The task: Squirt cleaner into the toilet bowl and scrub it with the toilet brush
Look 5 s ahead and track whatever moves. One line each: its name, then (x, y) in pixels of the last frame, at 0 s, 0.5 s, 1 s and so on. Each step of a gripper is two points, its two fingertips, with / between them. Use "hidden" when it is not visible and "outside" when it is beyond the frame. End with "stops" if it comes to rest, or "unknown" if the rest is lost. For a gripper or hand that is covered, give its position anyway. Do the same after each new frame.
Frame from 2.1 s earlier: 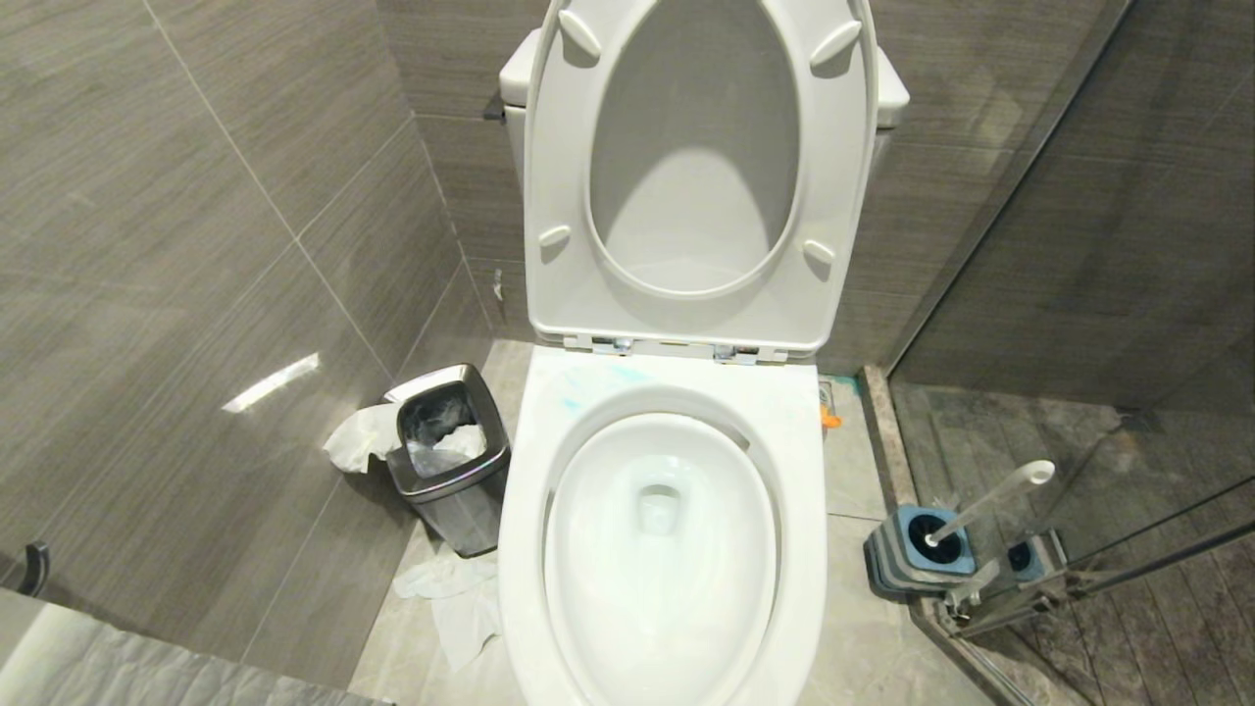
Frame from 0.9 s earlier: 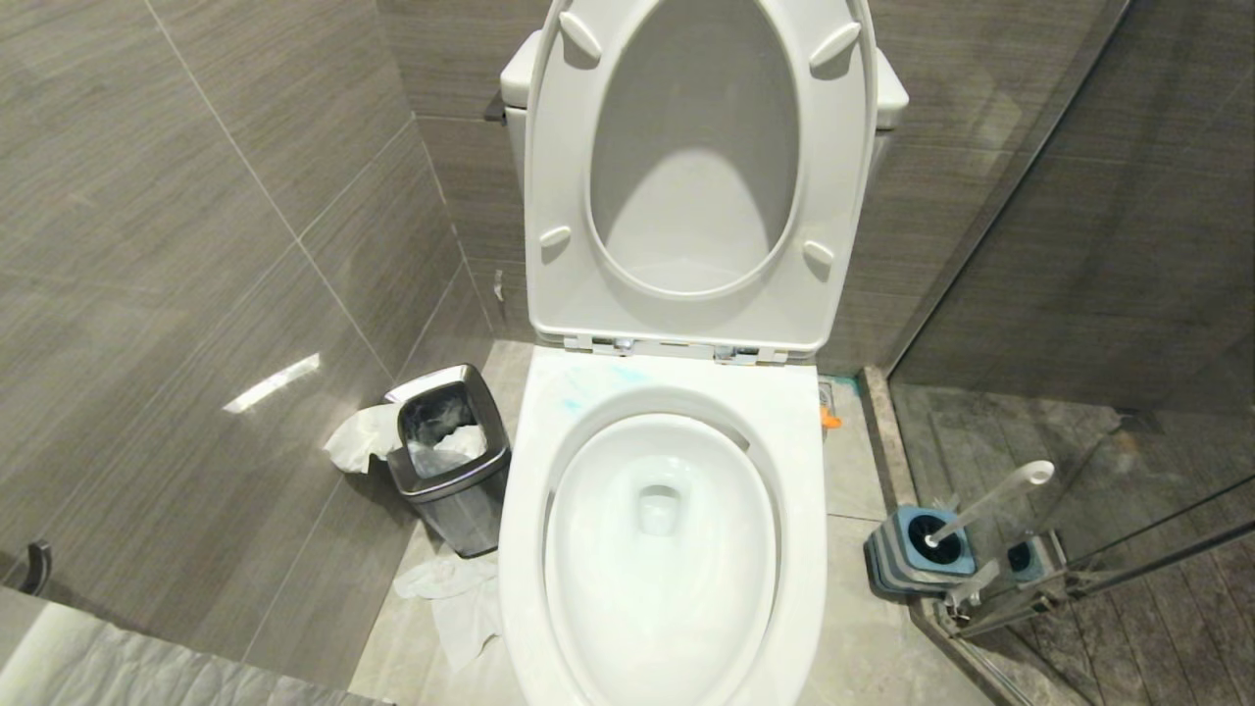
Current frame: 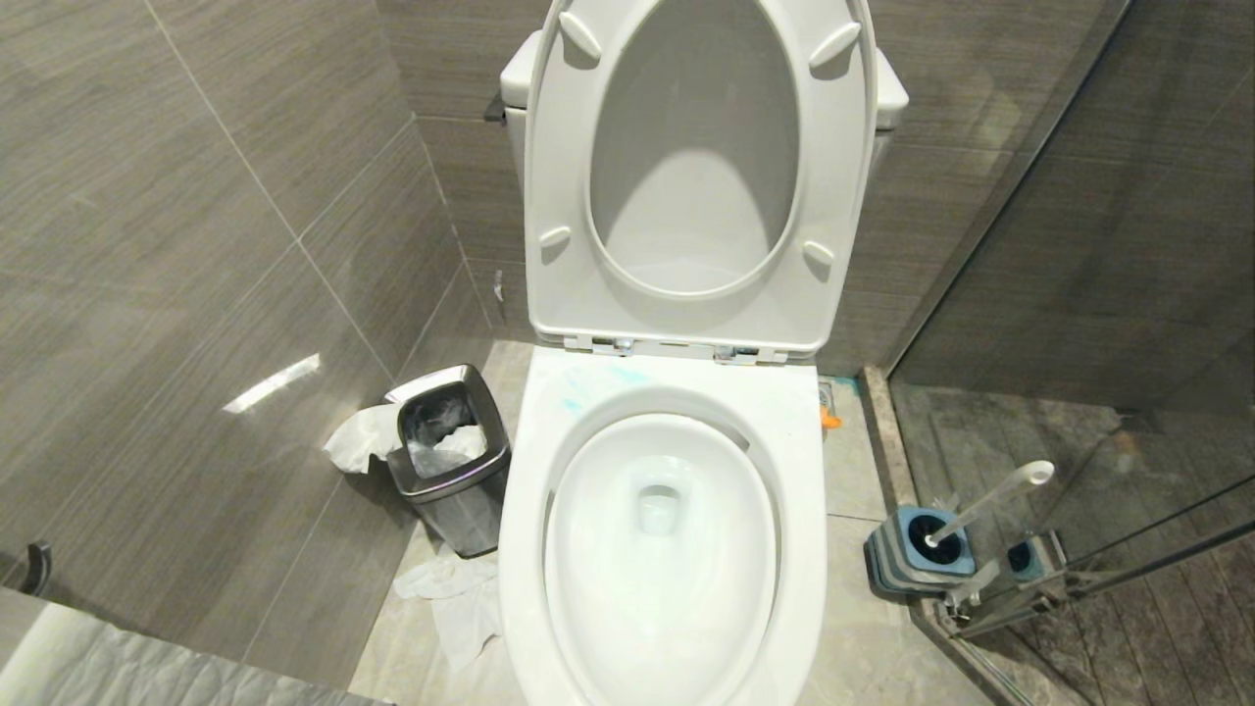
white cleaner bottle with orange cap: (802, 443) (802, 443) (802, 443) (802, 443) (802, 443) (802, 443) (804, 441) (815, 417) (829, 392) (847, 369) hidden

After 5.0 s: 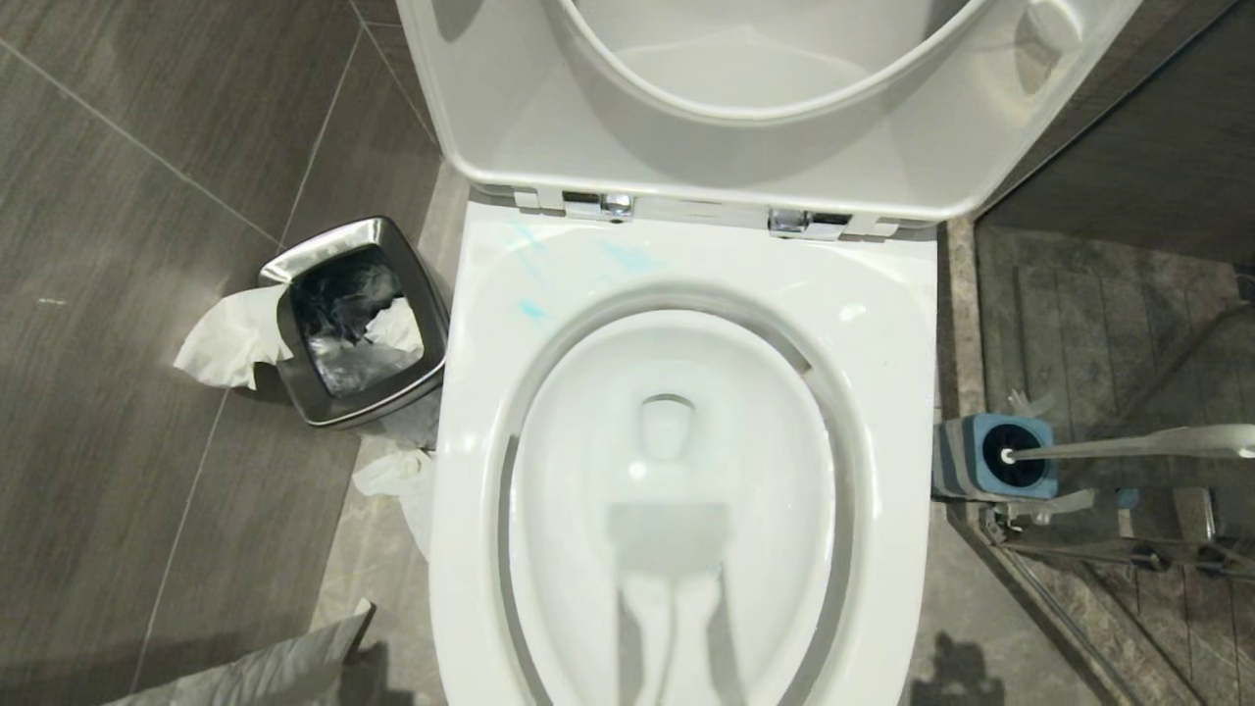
robot's right gripper: outside outside outside outside (1154, 579)/(1157, 579) (1008, 496)/(1010, 496) (986, 445)/(987, 445) (984, 447)/(985, 447) (942, 434)/(988, 437) (892, 388)/(953, 388) (849, 351)/(916, 342)

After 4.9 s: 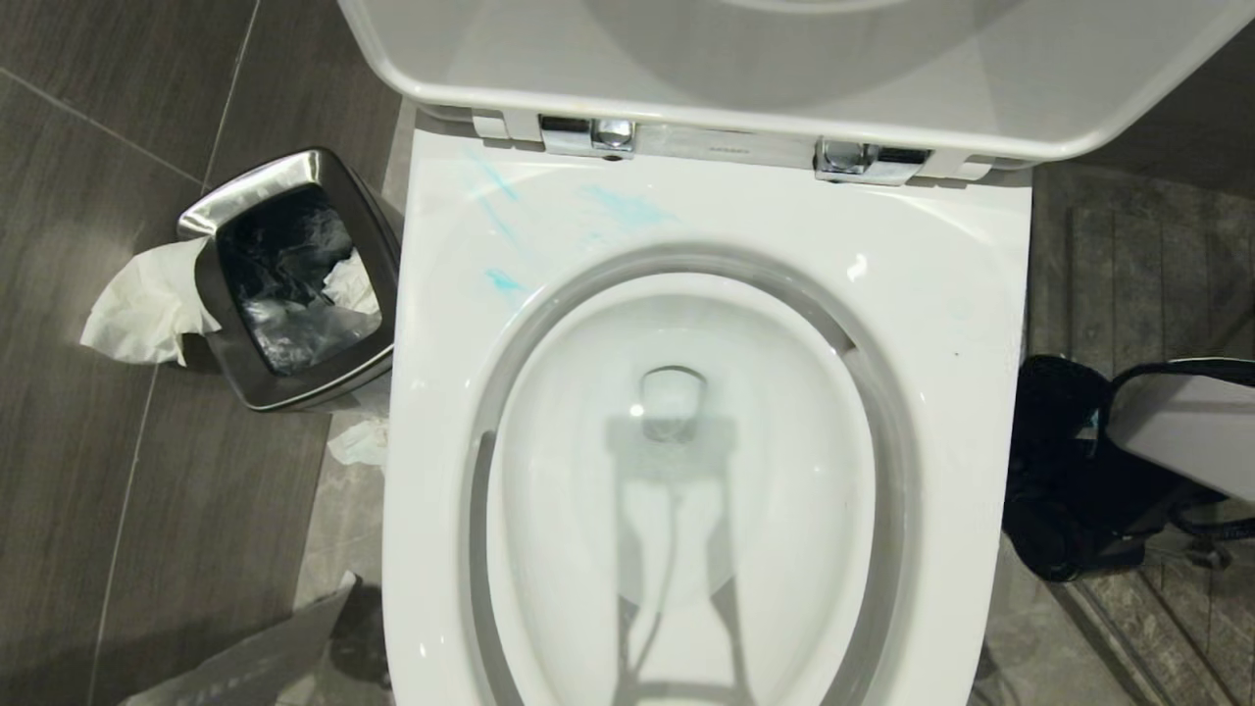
robot's right gripper: (853, 352)/(919, 345) (839, 342)/(910, 325) (840, 318)/(914, 300) (844, 295)/(921, 276) (836, 289)/(910, 268) (838, 275)/(914, 252) (839, 268)/(916, 246) (838, 265)/(915, 243) (839, 265)/(916, 243) (852, 259)/(902, 245) (859, 257)/(897, 246)

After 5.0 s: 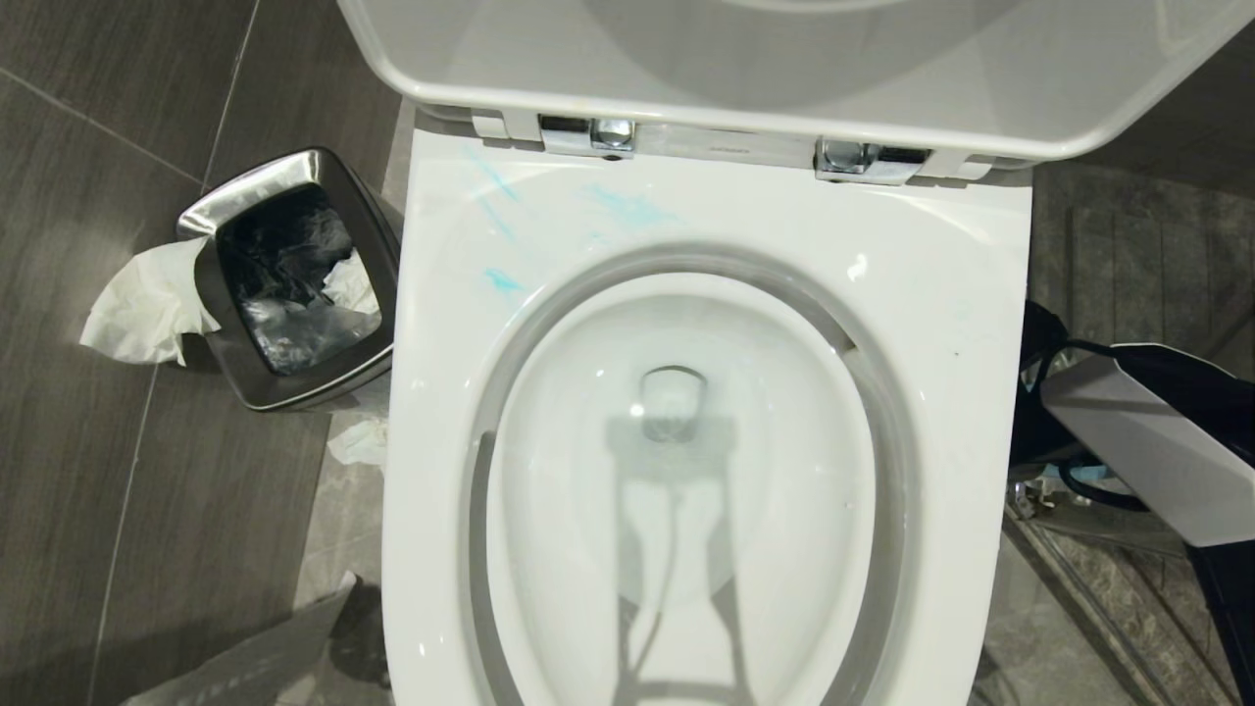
white cleaner bottle with orange cap: hidden hidden (980, 265) (1055, 222) (1126, 182) (1184, 173) (1204, 200) hidden hidden hidden hidden
robot's right gripper: (859, 257)/(897, 246) (882, 241)/(922, 230) (923, 219)/(967, 209) (999, 197)/(1053, 190) (1070, 178)/(1133, 173) (1154, 166)/(1227, 162) outside outside outside stops

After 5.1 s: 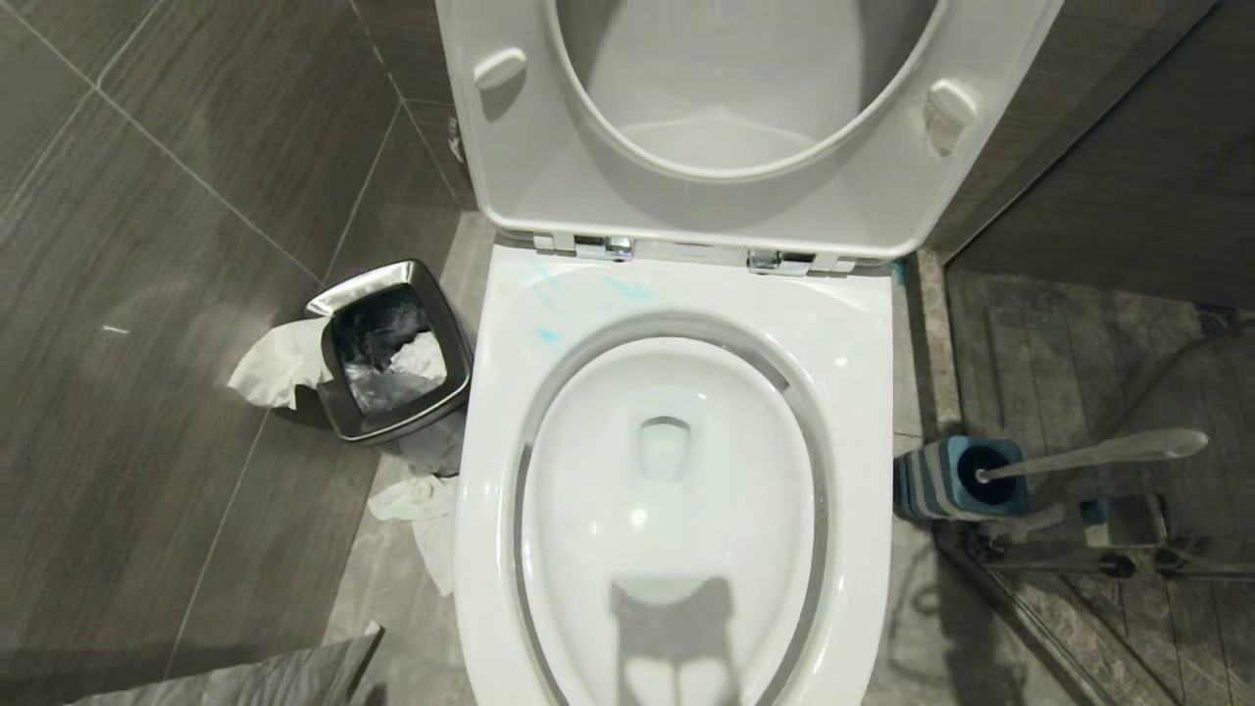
white cleaner bottle with orange cap: hidden hidden hidden (1245, 363) (1228, 345) (1158, 300) (1003, 261) (940, 305) (905, 324) (888, 331) (897, 322)
robot's right gripper: outside outside outside outside outside (1167, 232)/outside (957, 249)/(1036, 239) (889, 304)/(961, 280) (878, 326)/(936, 283) (851, 325)/(896, 272) (853, 333)/(875, 272)

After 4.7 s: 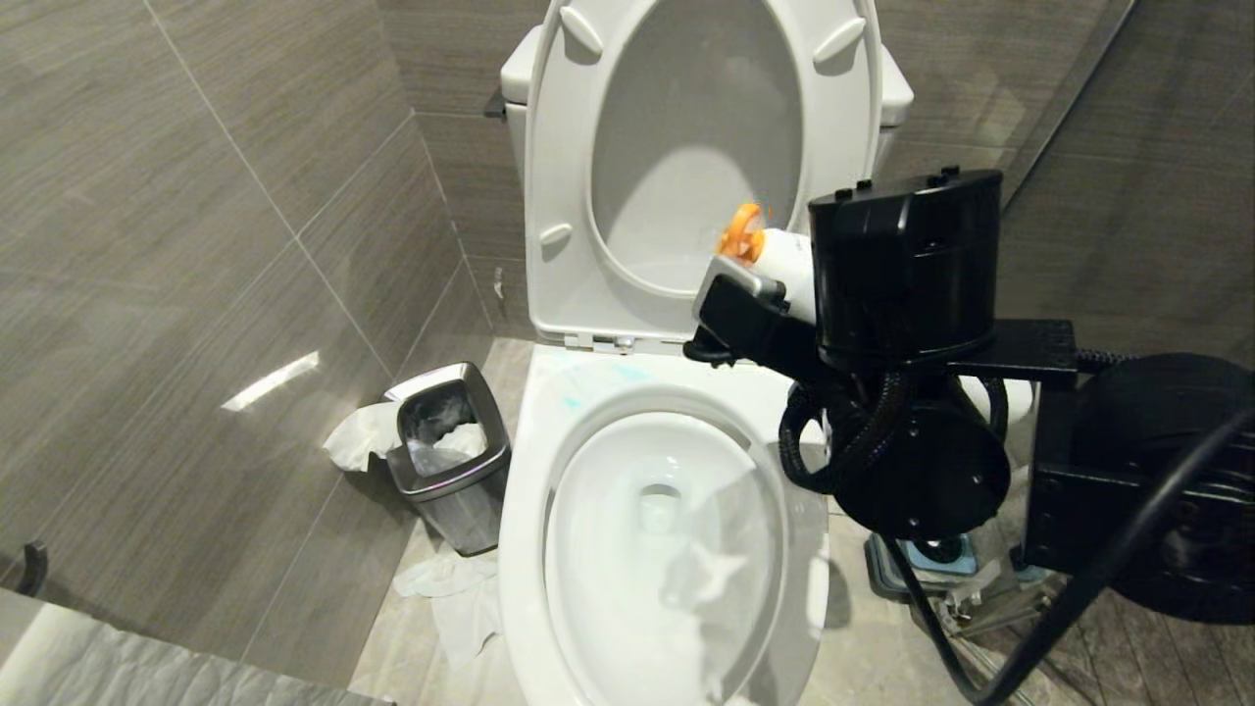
white cleaner bottle with orange cap: (882, 333) (910, 316) (944, 296) (932, 274) (916, 263) (903, 255) (894, 251) (894, 251) (901, 241) (908, 228) (916, 209)
robot's right gripper: (843, 329)/(880, 273) (874, 331)/(893, 269) (907, 319)/(914, 253) (889, 301)/(888, 235) (878, 300)/(865, 237) (869, 297)/(851, 236) (861, 292)/(845, 231) (861, 292)/(846, 230) (865, 276)/(857, 212) (862, 248)/(878, 180) (870, 231)/(901, 162)

